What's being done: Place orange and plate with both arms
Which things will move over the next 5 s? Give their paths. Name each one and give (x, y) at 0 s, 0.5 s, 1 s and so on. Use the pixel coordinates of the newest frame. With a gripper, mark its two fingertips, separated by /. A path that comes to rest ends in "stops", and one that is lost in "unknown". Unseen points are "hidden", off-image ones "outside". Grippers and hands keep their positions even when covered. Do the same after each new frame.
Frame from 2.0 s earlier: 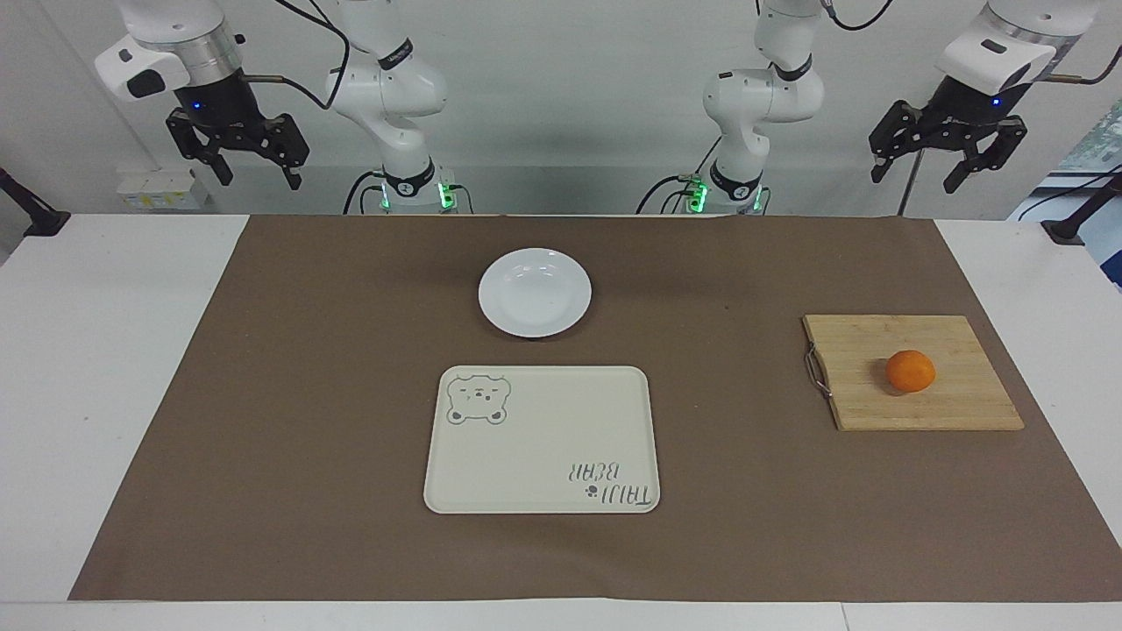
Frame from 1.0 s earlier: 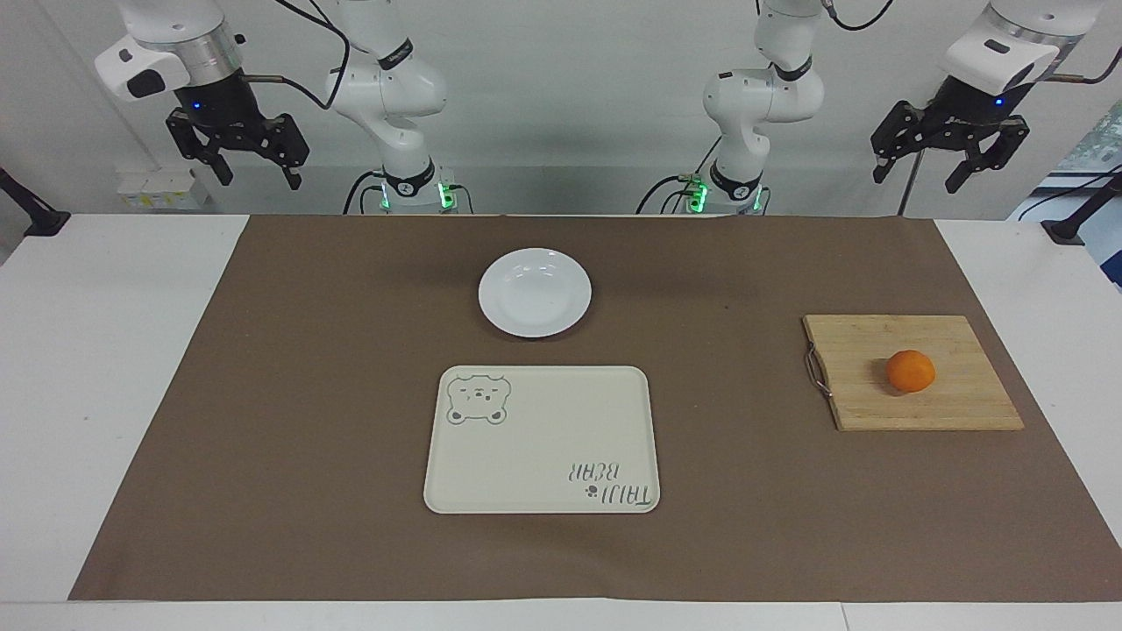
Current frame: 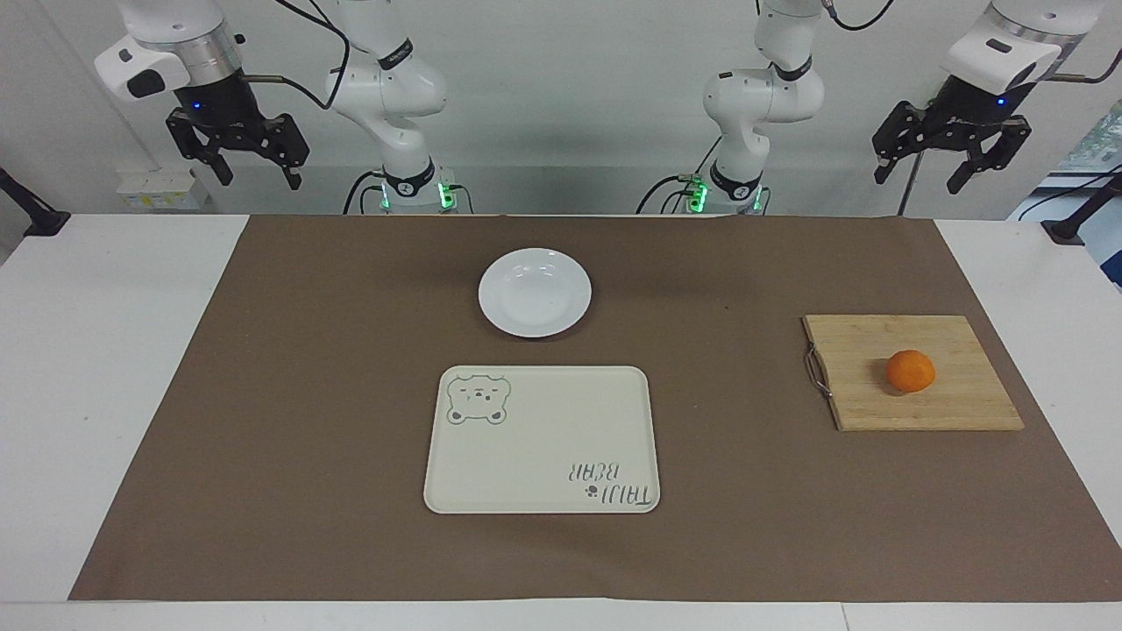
orange: (910, 372) (910, 372) (910, 372) (910, 372) (910, 372) (910, 372) (910, 372) (910, 372) (906, 371) (896, 356) (778, 335)
right gripper: (878, 182)/(952, 193) (878, 182)/(952, 193) (878, 182)/(952, 193) (879, 183)/(953, 193) (902, 196)/(978, 206) (947, 238)/(1020, 247) (947, 303)/(1011, 311) (901, 360)/(958, 370) (883, 373)/(931, 384) (873, 358)/(919, 370) (753, 334)/(801, 348)

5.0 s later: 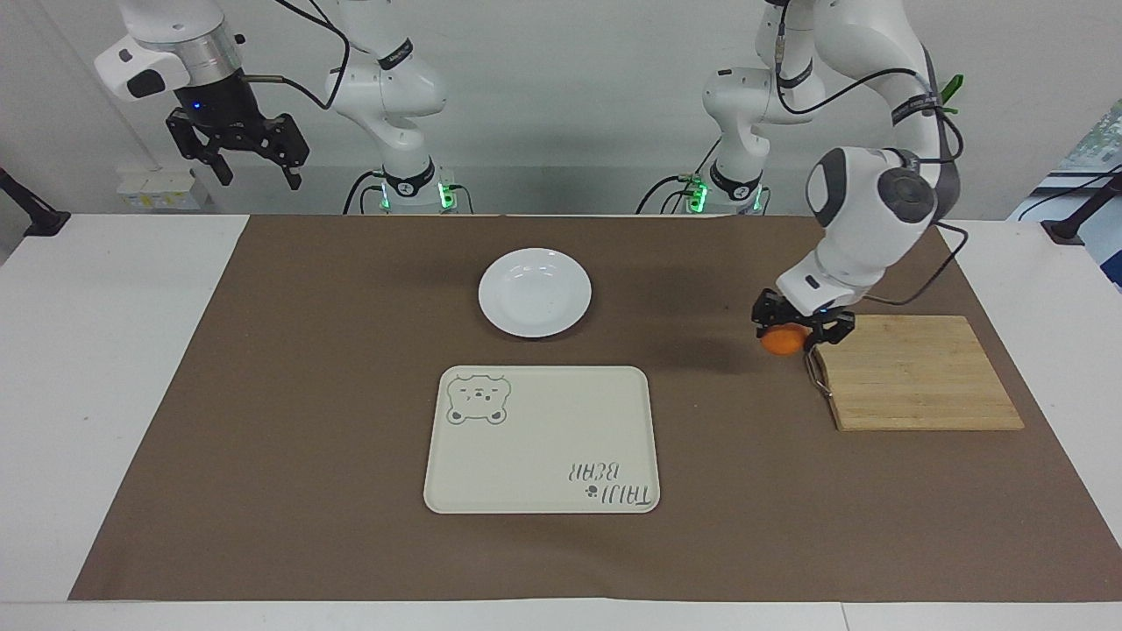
orange: (784, 337) (671, 312) (567, 280) (535, 278) (517, 280) stops
left gripper: (226, 184)/(295, 189) (226, 184)/(295, 189) (226, 184)/(295, 189) (226, 184)/(295, 189) (226, 184)/(295, 189) (226, 184)/(295, 189) (226, 184)/(295, 189) (225, 184)/(293, 189) (218, 182)/(287, 188) (254, 191)/(323, 189) (326, 248)/(386, 240)
right gripper: (759, 335)/(806, 349) (646, 312)/(692, 324) (546, 280)/(588, 293) (514, 277)/(553, 289) (517, 278)/(561, 291) (597, 288)/(651, 302) (714, 281)/(777, 295) (822, 229)/(892, 244) (876, 200)/(949, 213) stops

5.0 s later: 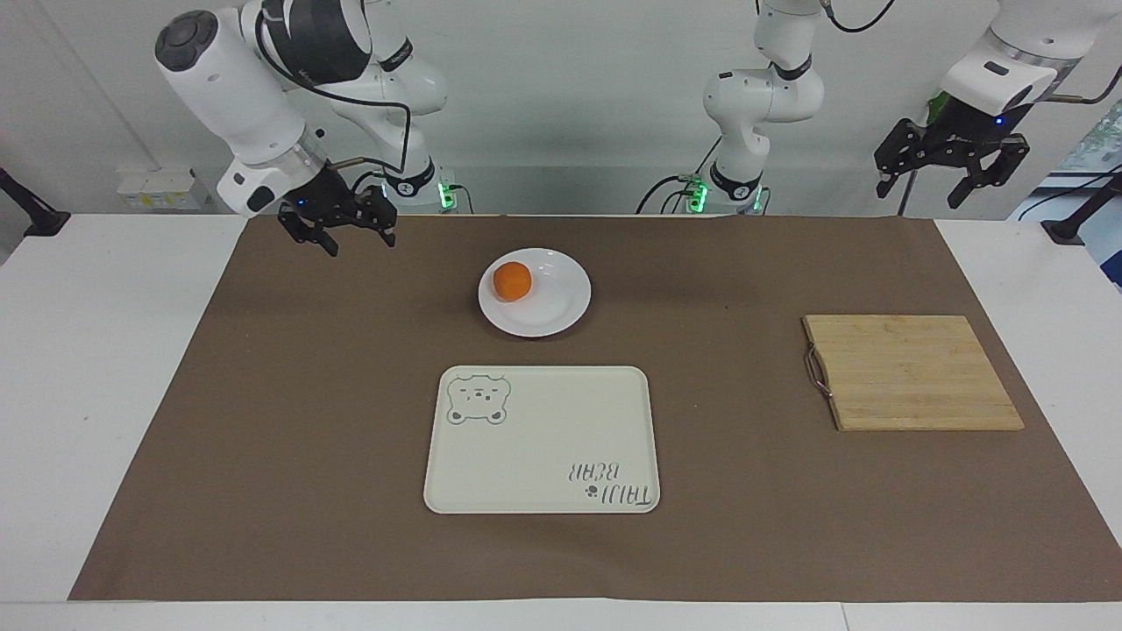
orange: (512, 280) (512, 280) (512, 280) (512, 280) (512, 280) (512, 280) (512, 280) (516, 288) (528, 307) (555, 310) (557, 315)
left gripper: (333, 254)/(393, 245) (381, 298)/(430, 285) (421, 317)/(461, 305) (448, 318)/(480, 304) (464, 311)/(490, 297) (475, 307)/(499, 292) (482, 305)/(500, 292) (489, 301)/(497, 294) (489, 298)/(496, 293) (489, 301)/(496, 296) (487, 306)/(494, 303)

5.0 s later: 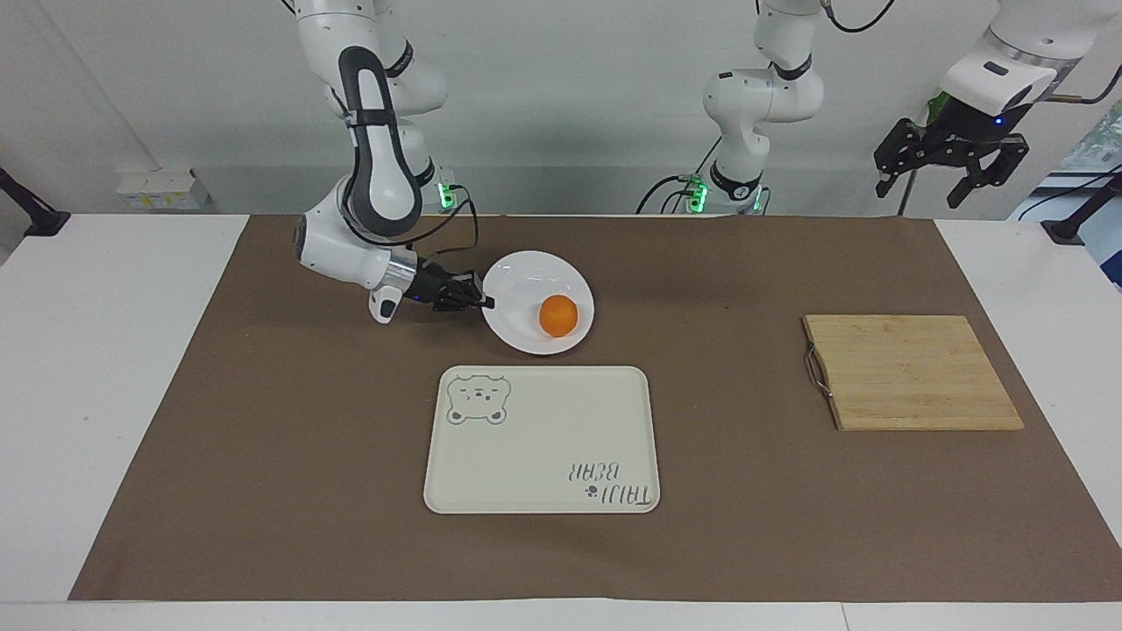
orange: (558, 315) (569, 293) (563, 302) (556, 353) (549, 406) (546, 437) (567, 442) (577, 415) (575, 433) stops
white plate: (536, 301) (539, 298) (533, 298) (533, 341) (528, 390) (528, 417) (543, 427) stops
left gripper: (487, 307)/(494, 303) (488, 303)/(495, 298) (477, 303)/(484, 298) (473, 345)/(480, 339) (468, 388)/(475, 384) (469, 414)/(477, 410) (485, 422)/(492, 419) (489, 425)/(498, 419) (485, 435)/(498, 424) (422, 428)/(464, 416) (370, 383)/(423, 373)

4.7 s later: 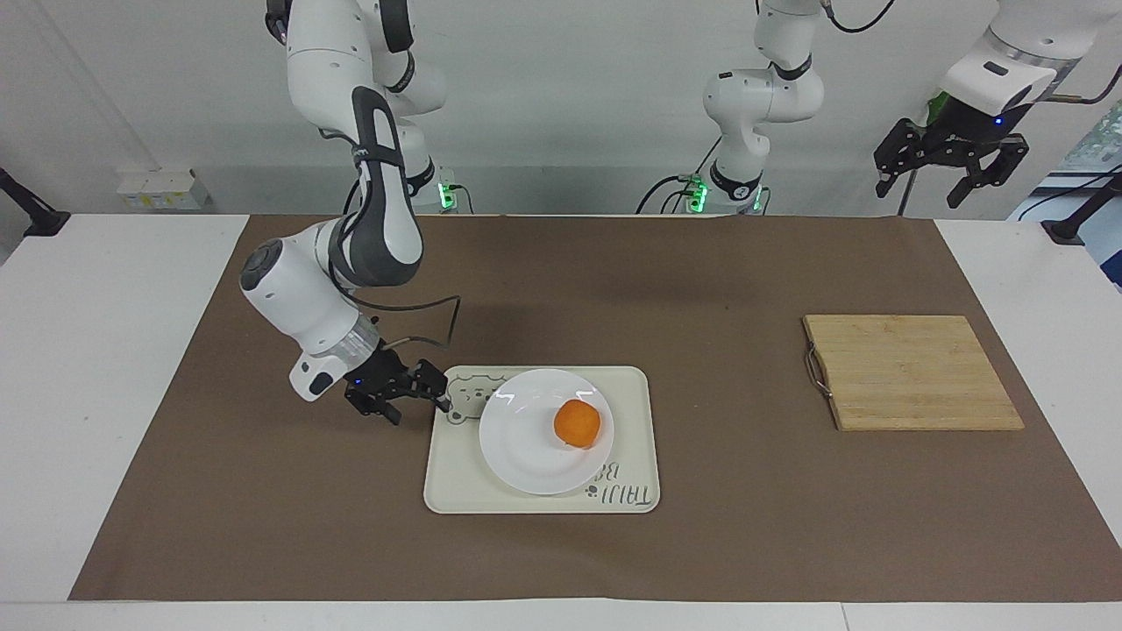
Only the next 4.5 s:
left gripper: (398, 422)/(447, 410) (355, 363)/(410, 354) (313, 307)/(368, 308) (272, 256)/(326, 266) (237, 240)/(293, 249) (241, 200)/(303, 208) (248, 168)/(316, 175) stops

